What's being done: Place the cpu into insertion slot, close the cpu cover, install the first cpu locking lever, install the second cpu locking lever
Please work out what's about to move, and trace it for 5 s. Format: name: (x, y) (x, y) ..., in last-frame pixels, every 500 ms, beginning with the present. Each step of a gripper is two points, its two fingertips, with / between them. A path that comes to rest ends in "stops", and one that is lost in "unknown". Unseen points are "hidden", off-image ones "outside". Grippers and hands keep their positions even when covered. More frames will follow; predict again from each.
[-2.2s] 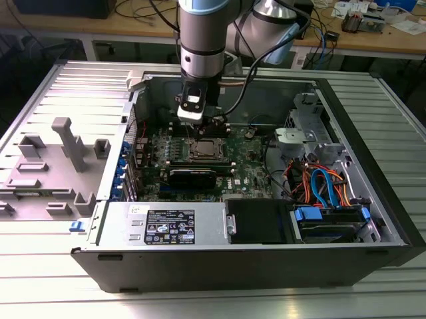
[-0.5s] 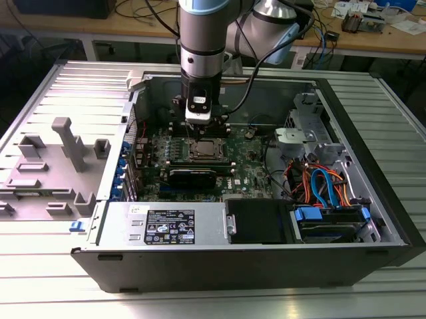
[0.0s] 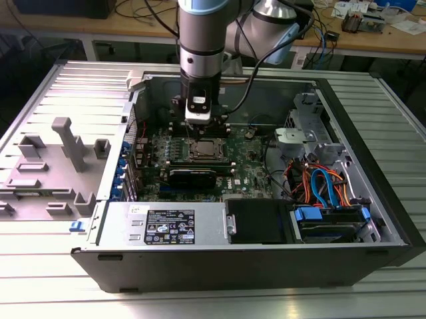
gripper: (198, 138)/(198, 138) (197, 138)/(196, 138) (195, 135)/(194, 135) (195, 133)/(194, 132) (194, 132)/(194, 132) (194, 132)/(193, 132) (192, 132)/(192, 132) (187, 132)/(187, 132) (183, 132)/(182, 132) stops

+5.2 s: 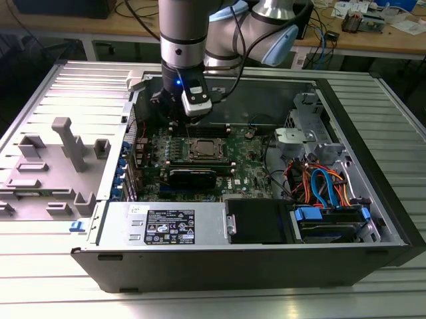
gripper: (182, 133)/(182, 133) (181, 133)/(181, 133) (177, 132)/(177, 132) (177, 132)/(176, 132) (177, 132)/(176, 131) (177, 131)/(176, 131) (176, 129)/(176, 129) (176, 127)/(176, 127) stops

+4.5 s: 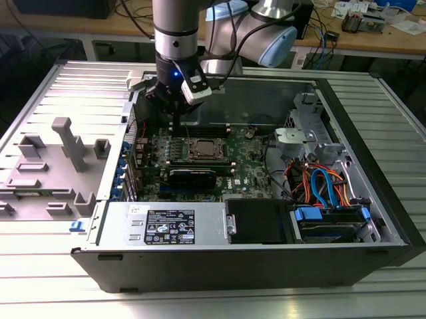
metal cpu locking lever: (188, 132) (188, 132) (188, 132) (188, 132) (188, 132) (189, 131) (190, 131) (190, 131) (194, 131) (202, 132) (202, 132)
gripper: (177, 125)/(176, 125) (178, 124)/(178, 124) (178, 122)/(178, 122) (179, 121)/(179, 121) (182, 121)/(181, 121) (186, 121)/(186, 121) (186, 121)/(186, 121) (186, 121)/(186, 121) (187, 121)/(187, 121) (190, 121)/(190, 121) (191, 121)/(191, 121)

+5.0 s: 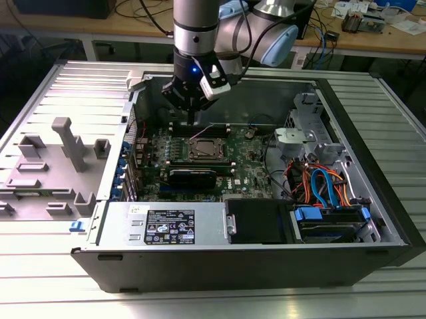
gripper: (191, 121)/(191, 121) (191, 122)/(191, 122) (192, 123)/(192, 123) (192, 123)/(192, 123) (193, 124)/(192, 124) (194, 124)/(194, 124) (198, 125)/(198, 125) (199, 126)/(199, 126) (200, 126)/(200, 126) stops

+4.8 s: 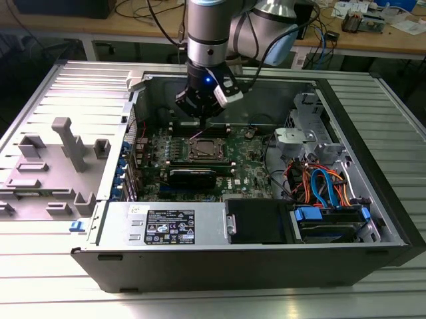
gripper: (202, 128)/(201, 128) (203, 128)/(202, 128) (204, 129)/(204, 130) (206, 130)/(205, 130) (208, 131)/(208, 131) (209, 132)/(209, 132) stops

